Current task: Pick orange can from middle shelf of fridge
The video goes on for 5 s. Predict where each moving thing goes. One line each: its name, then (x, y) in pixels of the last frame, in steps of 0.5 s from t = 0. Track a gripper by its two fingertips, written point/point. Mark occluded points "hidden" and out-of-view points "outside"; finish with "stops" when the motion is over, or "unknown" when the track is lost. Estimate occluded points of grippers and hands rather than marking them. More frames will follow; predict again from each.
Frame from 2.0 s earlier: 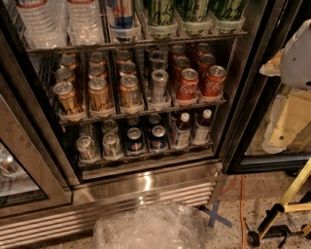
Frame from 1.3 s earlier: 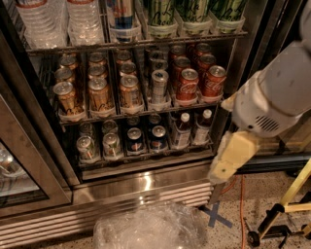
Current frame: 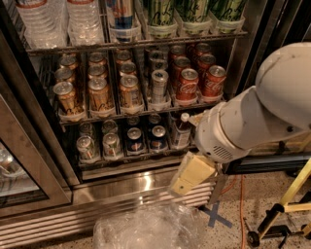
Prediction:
robot gripper: (189, 119)/(172, 193) (158, 117)/(128, 195) (129, 113)/(82, 186) (117, 110)/(62, 177) (110, 111)/(50, 171) (105, 113)/(42, 166) (87, 123)/(29, 172) (63, 137)/(15, 182) (38, 151)/(0, 192) (55, 152)/(0, 198) (63, 152)/(0, 196)

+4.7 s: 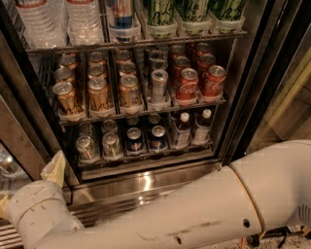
robot gripper: (61, 152)/(0, 199) (64, 152)/(0, 194) (70, 154)/(0, 192) (75, 156)/(0, 190) (76, 156)/(0, 188) (80, 148)/(5, 173) (84, 134)/(20, 149) (79, 122)/(42, 130) (81, 116)/(45, 122) (84, 111)/(49, 116) (88, 107)/(54, 111)

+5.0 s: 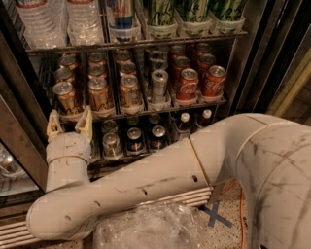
robot gripper: (88, 107)/(54, 111) (87, 105)/(54, 108) (82, 103)/(53, 106) (84, 99)/(51, 103) (86, 98)/(49, 103) (83, 96)/(50, 100) (83, 95)/(49, 100) (83, 96)/(50, 100) (83, 93)/(51, 97) (82, 90)/(51, 94) (84, 88)/(52, 92)

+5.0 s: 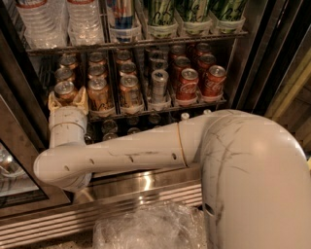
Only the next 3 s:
orange LaCroix can: (69, 99) (69, 99) (69, 99) (67, 95) (61, 90) (62, 105) (66, 120)
robot gripper: (84, 88)/(52, 92) (83, 88)/(53, 93) (81, 88)/(53, 93) (78, 84)/(50, 90) (73, 79)/(42, 88) (75, 93)/(43, 104) (79, 106)/(46, 119)

